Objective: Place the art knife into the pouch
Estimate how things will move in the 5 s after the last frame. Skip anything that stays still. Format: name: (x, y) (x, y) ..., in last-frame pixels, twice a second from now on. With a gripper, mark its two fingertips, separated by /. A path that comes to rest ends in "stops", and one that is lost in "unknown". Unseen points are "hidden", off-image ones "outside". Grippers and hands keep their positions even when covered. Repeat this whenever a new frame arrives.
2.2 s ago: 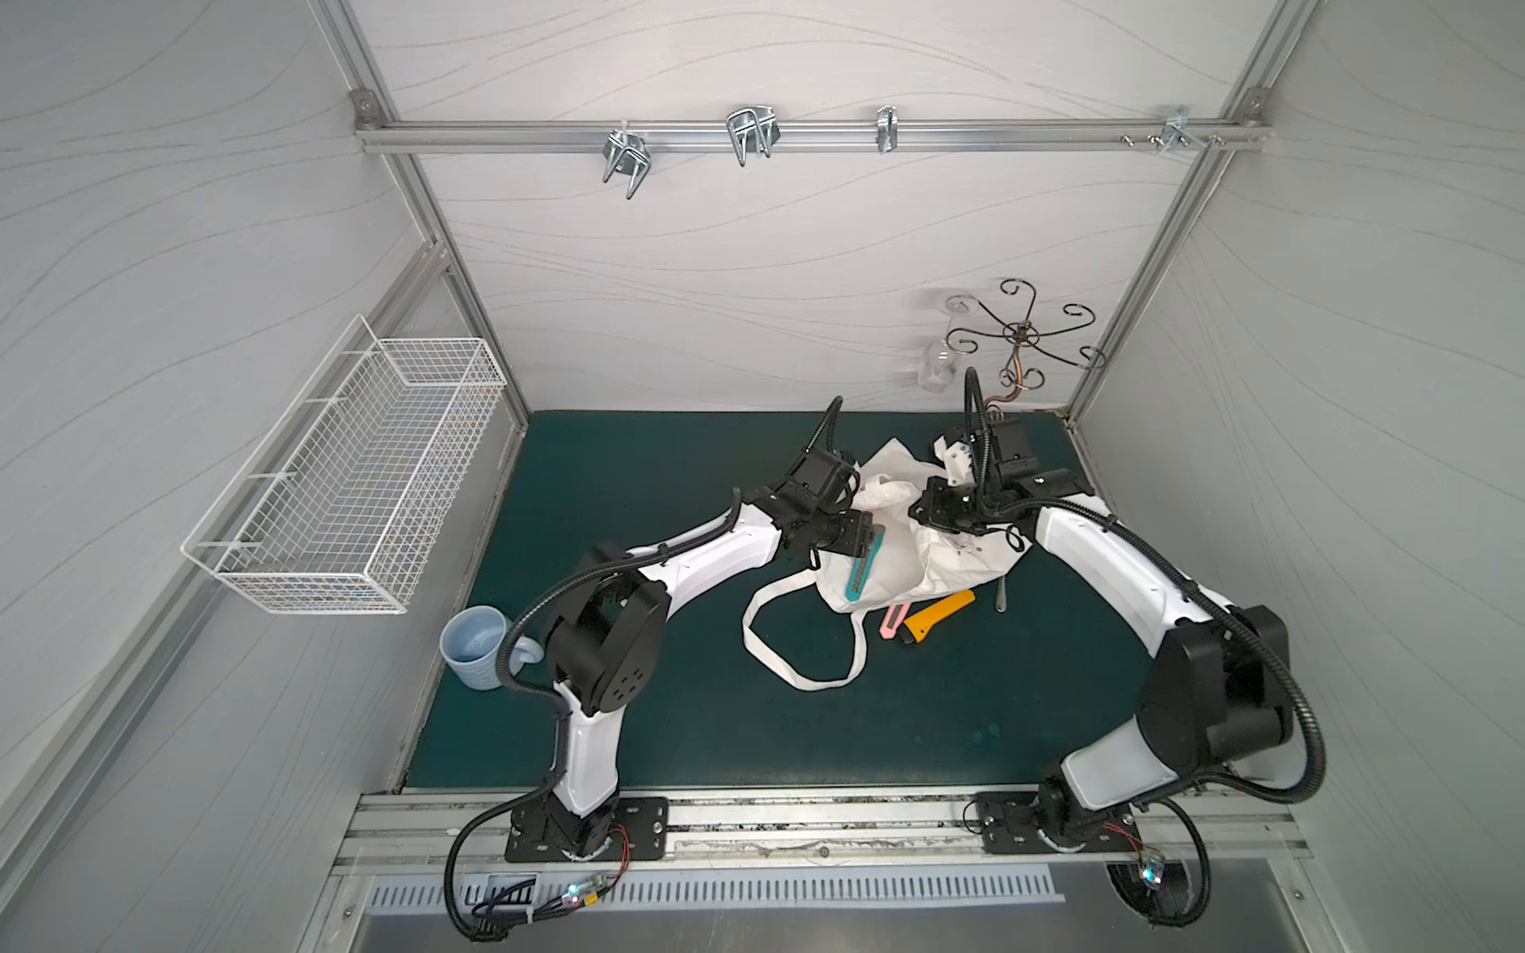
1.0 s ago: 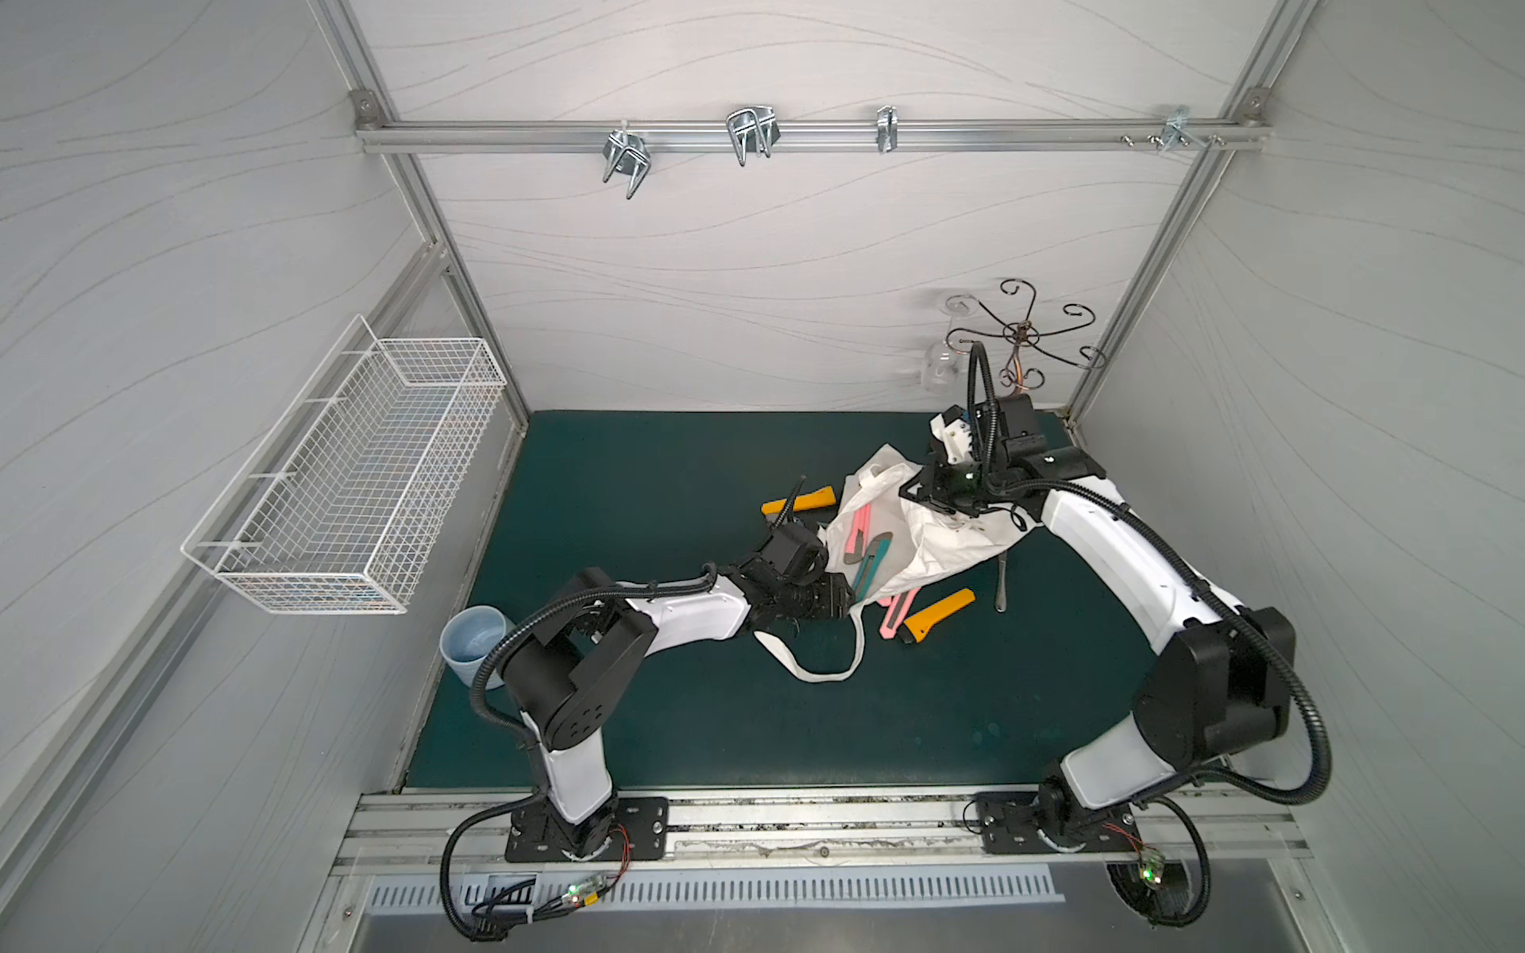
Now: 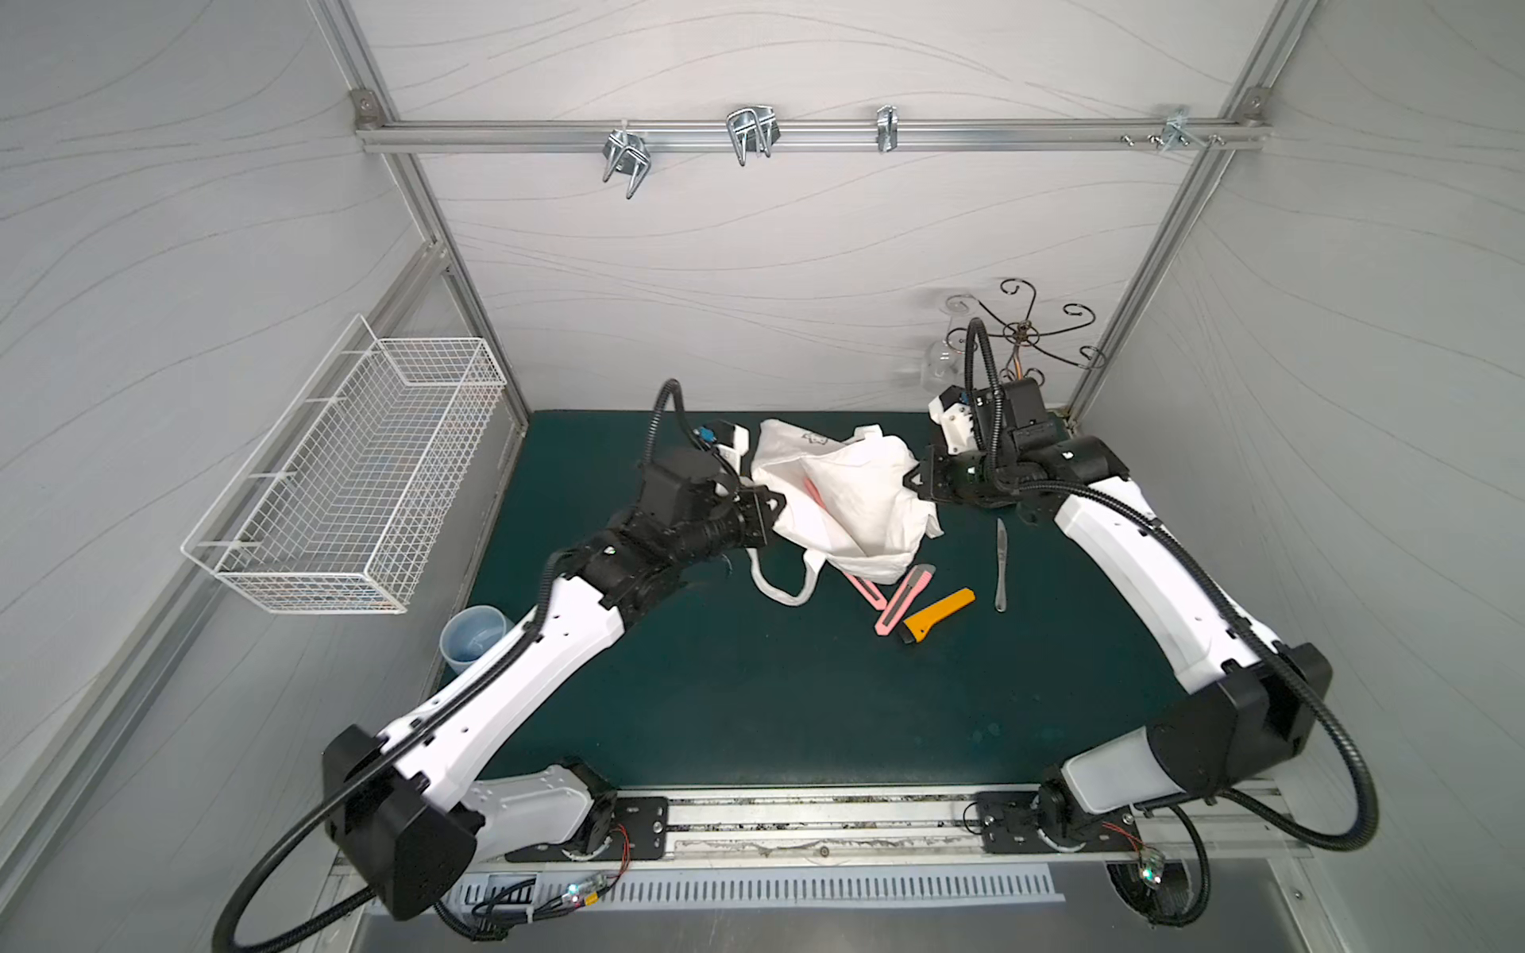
white cloth pouch: (841, 500) (790, 548) (756, 536) (746, 503) (777, 540) stops
robot's left gripper: (784, 502)/(785, 502) (723, 499)/(724, 499) (710, 506)/(711, 506) (692, 415)/(694, 414) (710, 482)/(711, 482) (710, 510)/(710, 509) (711, 510)/(712, 509) (710, 510)/(711, 509) (715, 512)/(716, 511) stops
robot's right gripper: (905, 481)/(906, 481) (860, 510)/(861, 510) (848, 515)/(849, 515) (822, 487)/(823, 487) (850, 496)/(851, 496) (861, 480)/(875, 479) (860, 449)/(888, 448) (911, 538)/(937, 543) (921, 583)/(946, 590) (947, 592)/(973, 608) (950, 596)/(976, 619)

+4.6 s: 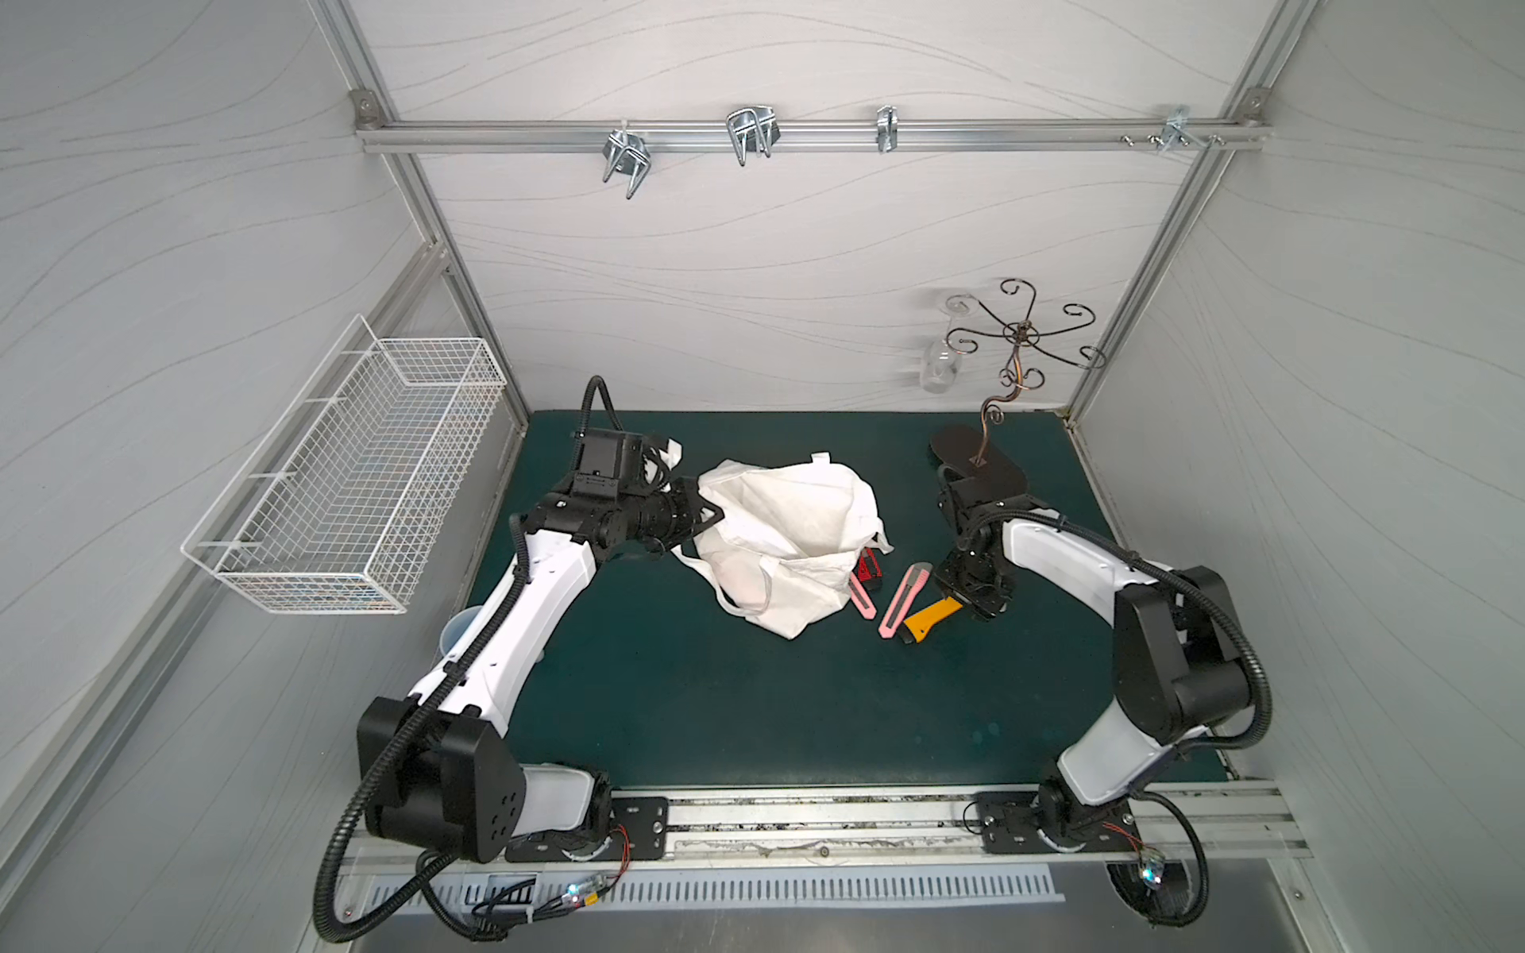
orange art knife: (937, 617) (937, 617) (937, 617) (935, 610) (930, 577) (925, 543) (872, 536) (805, 536) (805, 544) (805, 551) (805, 558)
robot's right gripper: (949, 596)/(975, 614) (948, 595)/(974, 619) (937, 599)/(962, 621) (943, 604)/(958, 616) (943, 593)/(955, 601) (935, 517)/(949, 523) (888, 446)/(905, 449) (786, 472)/(812, 468) (906, 463)/(929, 468) (918, 595)/(941, 605) (894, 604)/(919, 616)

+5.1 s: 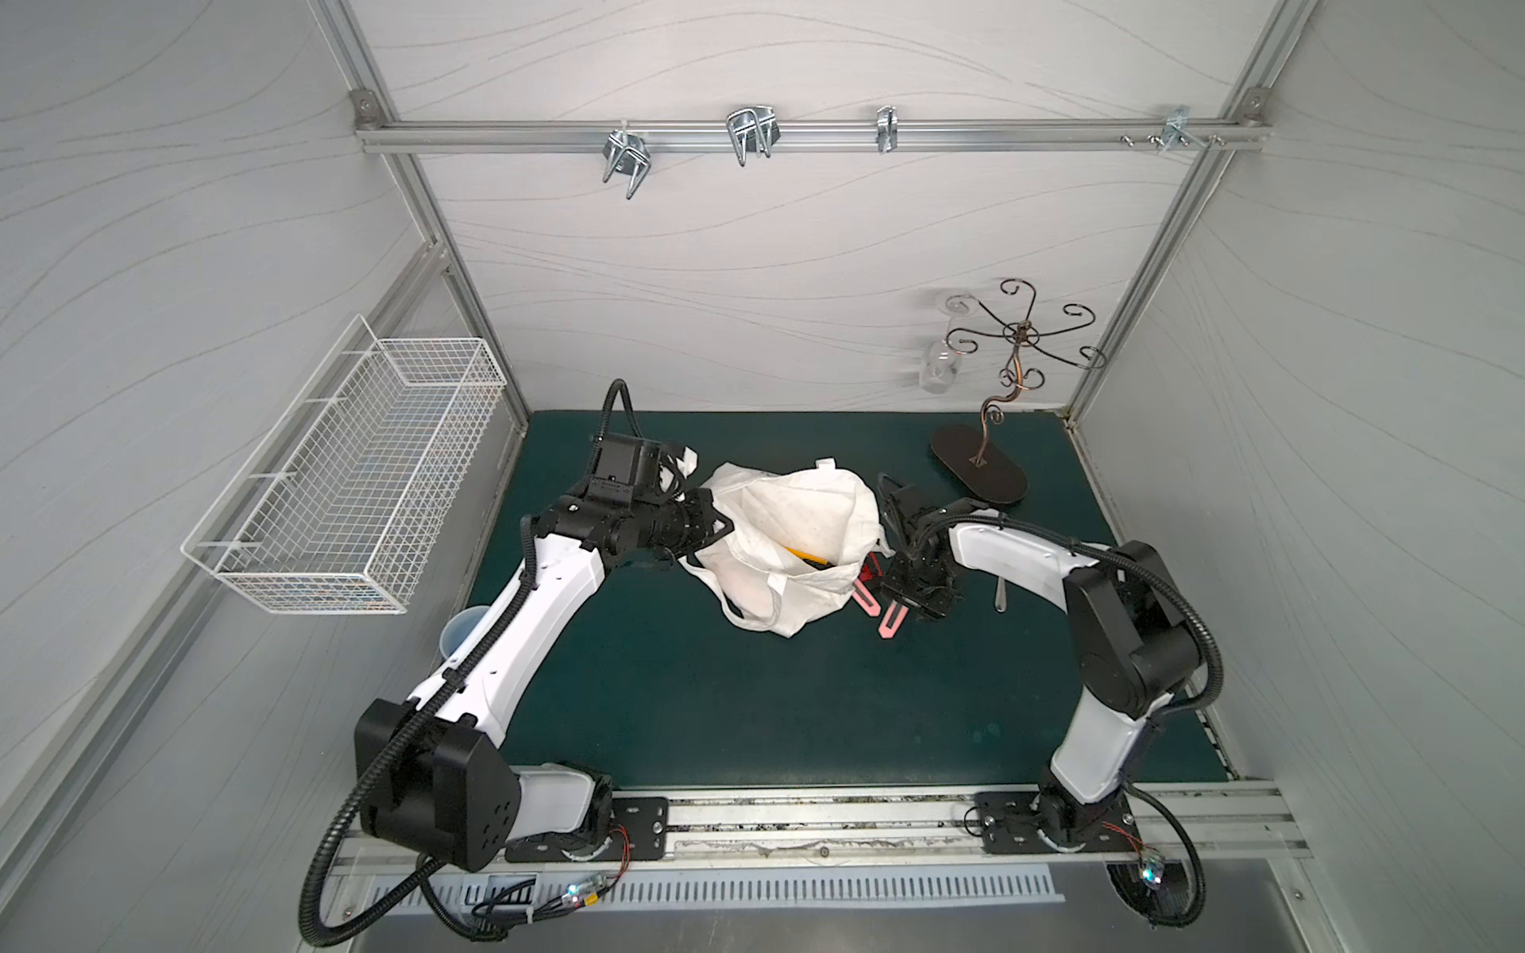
pink art knife: (906, 600) (906, 600) (908, 603) (891, 546) hidden (805, 562) stops
robot's right gripper: (891, 602)/(916, 615) (886, 606)/(913, 619) (895, 610)/(909, 616) (902, 536)/(919, 539) (834, 500)/(852, 499) (776, 520)/(808, 511) (884, 463)/(920, 465) (886, 529)/(918, 530) (856, 536)/(886, 533) (847, 547)/(874, 542) (854, 541)/(870, 537)

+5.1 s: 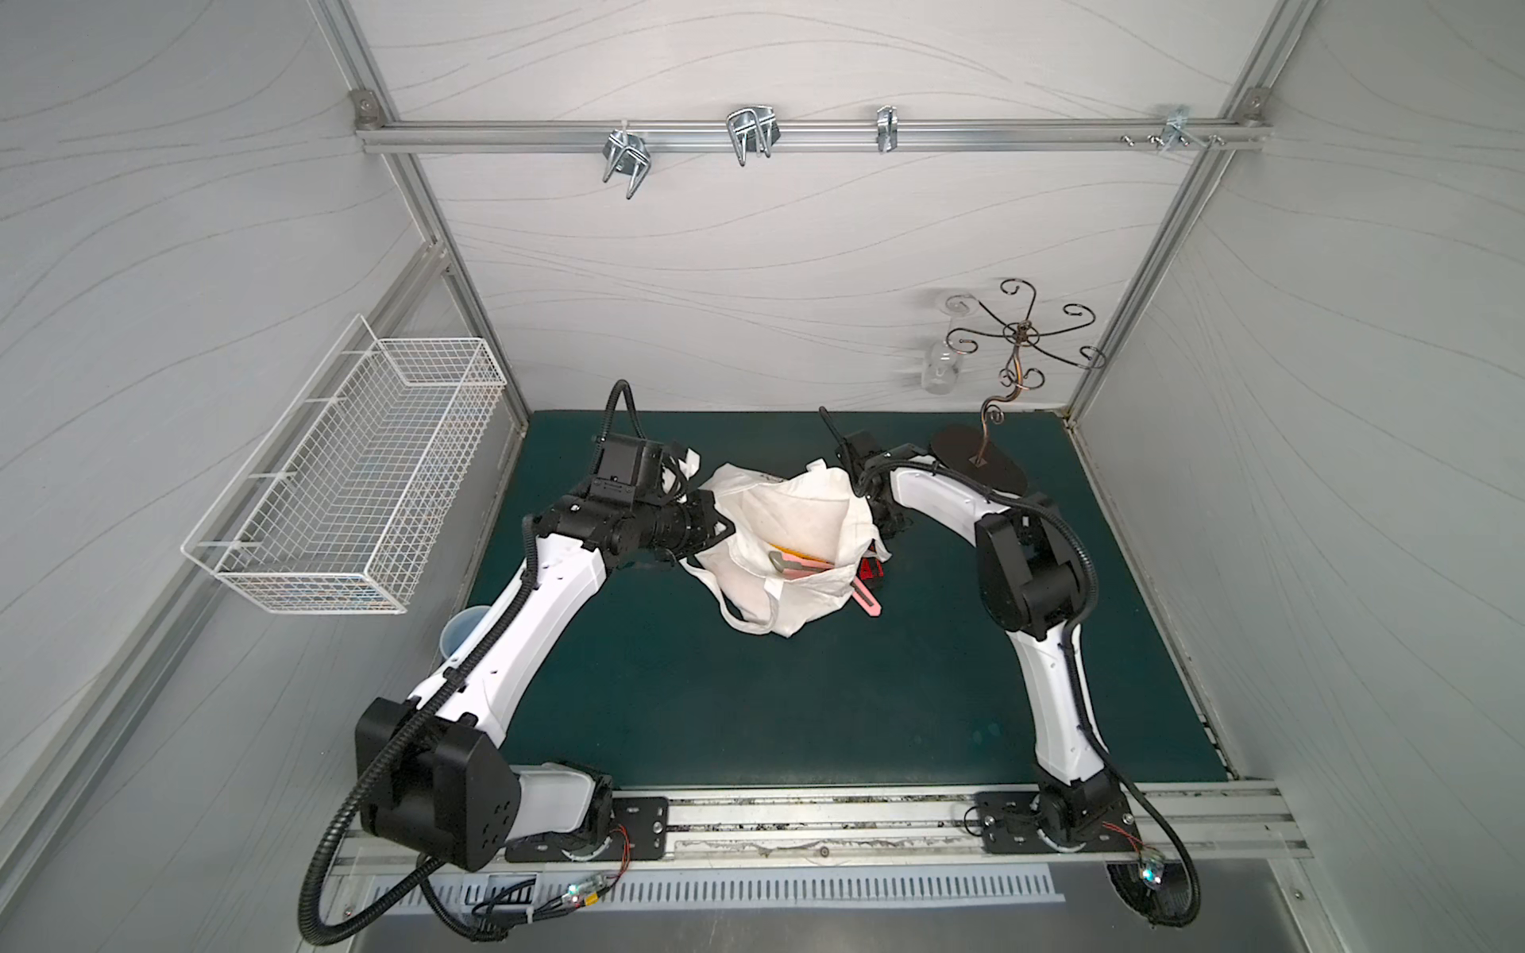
pink art knife: (855, 586) (855, 586) (855, 586) (855, 586) (855, 586) (855, 586) (855, 586) (855, 586) (856, 586) (868, 575) (882, 540)
red art knife: (865, 553) (889, 517) (880, 458) (804, 502) (798, 550) (798, 550) (795, 551) stops
robot's right gripper: (856, 539)/(869, 537) (885, 510)/(898, 508) (879, 429)/(895, 426) (783, 490)/(799, 482) (808, 469)/(840, 457) (910, 504)/(939, 504) (879, 571)/(905, 568) (847, 591)/(873, 585) (848, 593)/(868, 587) (866, 594)/(880, 590) (898, 547)/(914, 544)

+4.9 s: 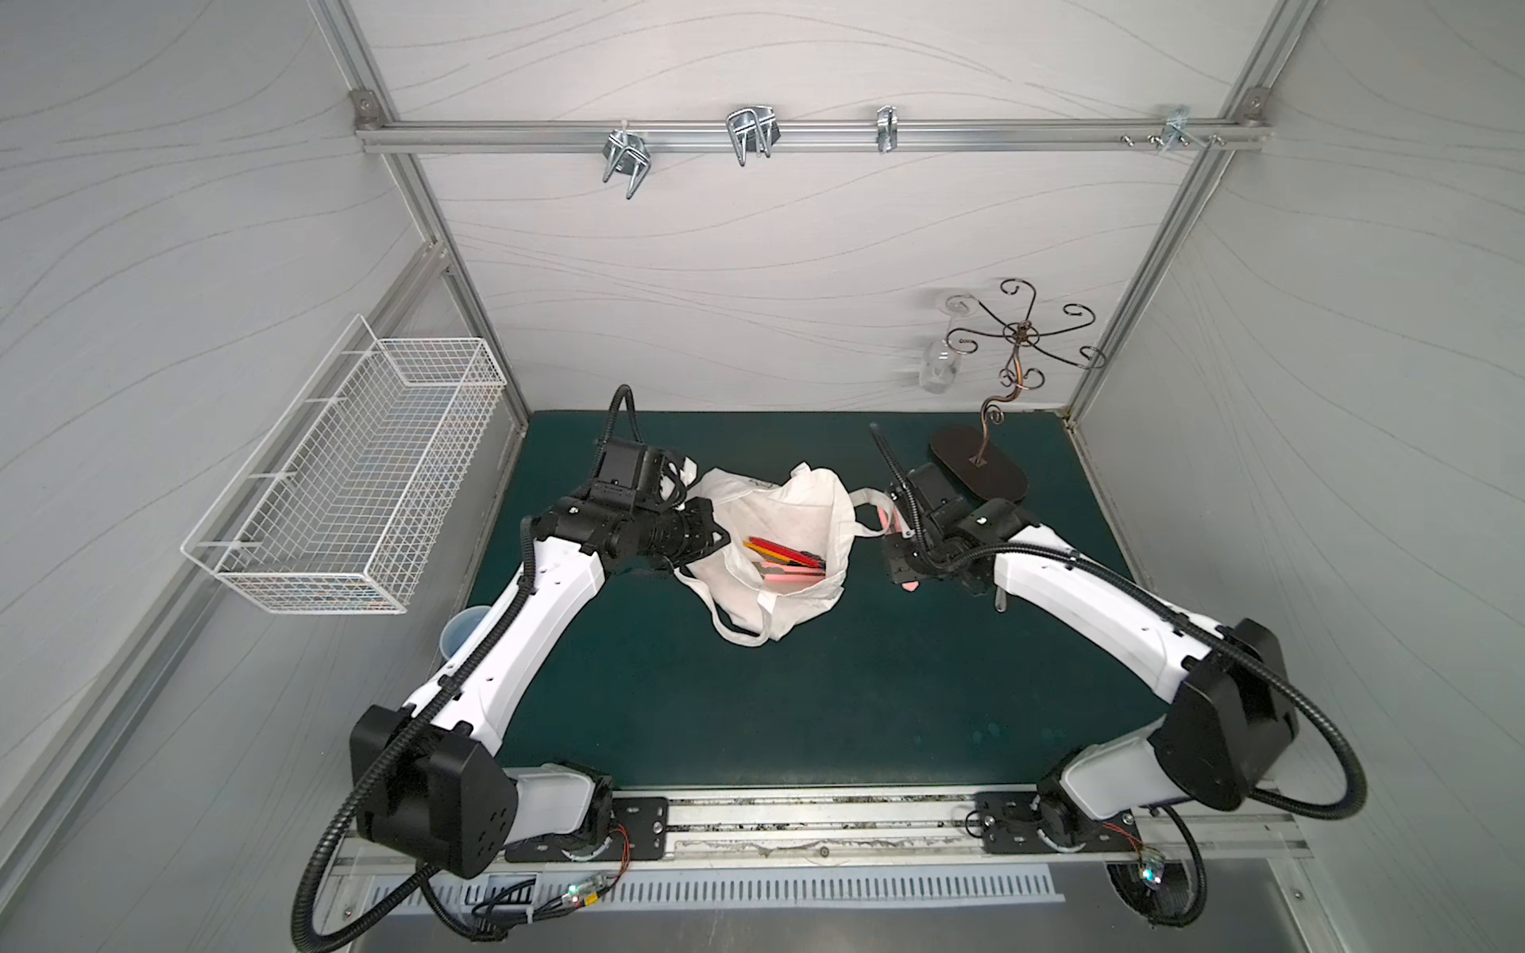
white cloth pouch: (774, 550) (773, 551) (772, 552) (772, 553) (772, 553) (758, 557) (751, 560) stops
pink art knife: (789, 577) (789, 577) (789, 577) (789, 577) (789, 578) (771, 582) (762, 584) stops
pink art knife: (896, 546) (843, 526) (791, 506) (787, 565) (790, 566) (772, 572) (762, 574) stops
robot's left gripper: (729, 539)/(730, 539) (729, 538)/(730, 538) (730, 538)/(731, 538) (730, 537)/(732, 536) (730, 538)/(731, 538) (691, 564)/(692, 563) (676, 570)/(677, 569) stops
robot's right gripper: (893, 559)/(909, 556) (872, 516)/(888, 511) (796, 527)/(811, 520) (766, 541)/(798, 523) (860, 461)/(896, 459) (835, 511)/(869, 506) (816, 533)/(850, 524) (802, 536)/(834, 520) (794, 556)/(822, 540) (786, 534)/(815, 516) (783, 548)/(810, 528)

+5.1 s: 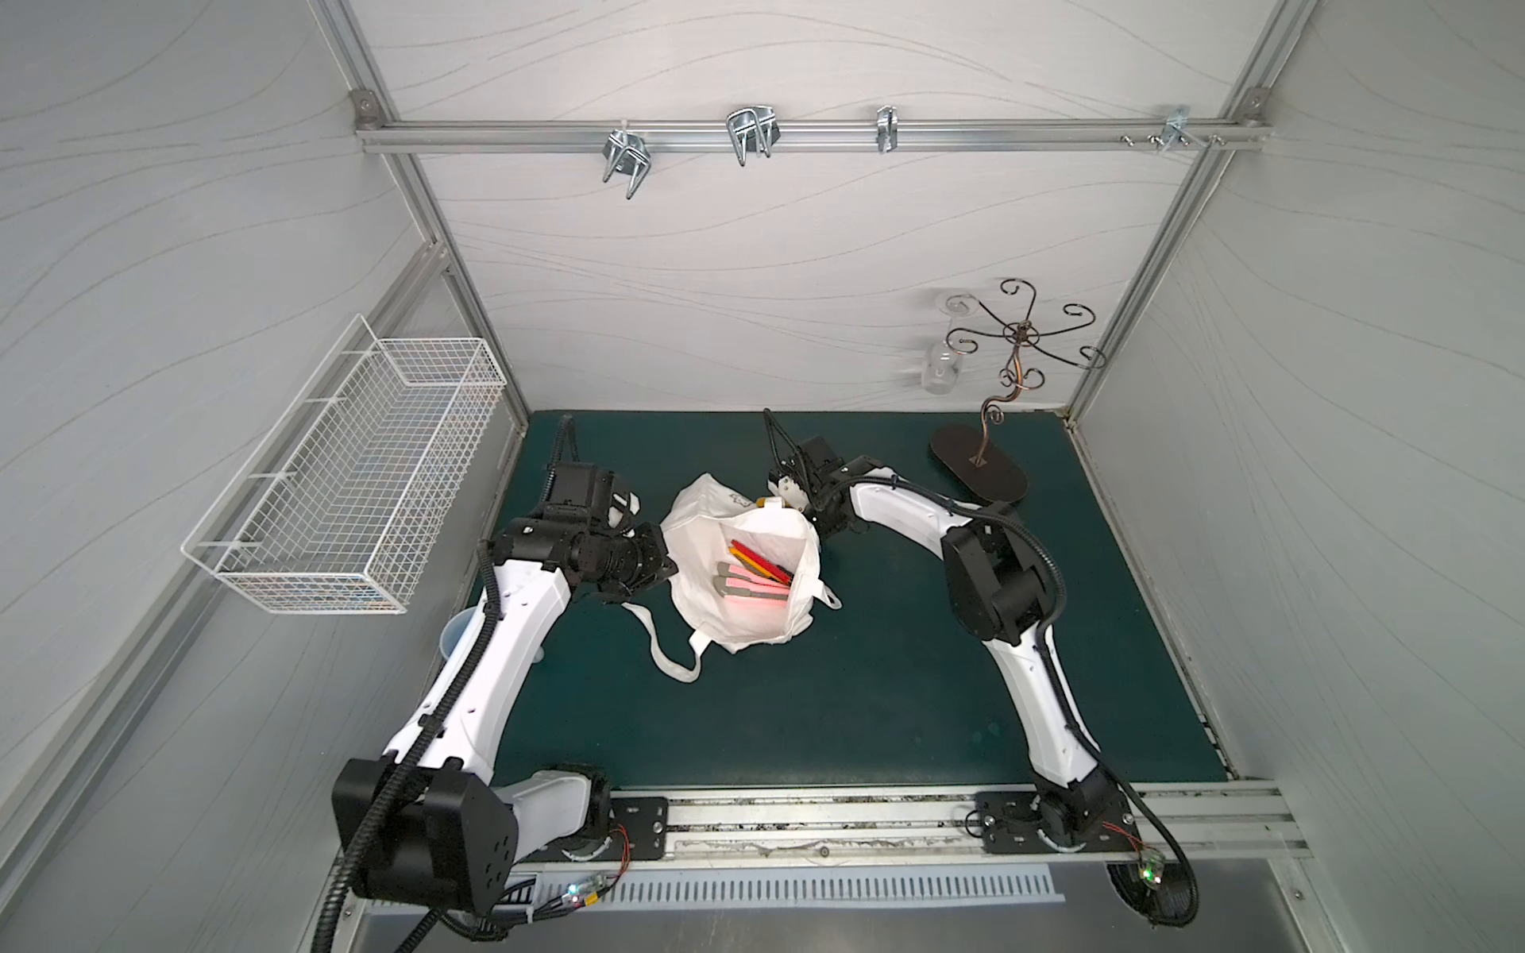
orange art knife: (786, 500) hidden (827, 484) (827, 484) (827, 484) (827, 484) hidden hidden (827, 484) stops
teal art knife: hidden hidden (834, 543) (850, 539) (862, 521) (829, 543) (777, 554) (748, 579) stops
robot's left gripper: (674, 569)/(675, 568) (675, 568)/(676, 568) (677, 567)/(678, 566) (679, 562)/(680, 562) (690, 559)/(691, 558) (698, 551)/(699, 551) stops
robot's right gripper: (783, 548)/(810, 528) (795, 542)/(804, 535) (831, 557)/(842, 552) (851, 555)/(864, 550) (868, 543)/(882, 536) (846, 575)/(860, 565) (786, 578)/(799, 569) (763, 526)/(794, 508) (816, 449)/(850, 447) (812, 459)/(851, 452) (811, 461)/(850, 458)

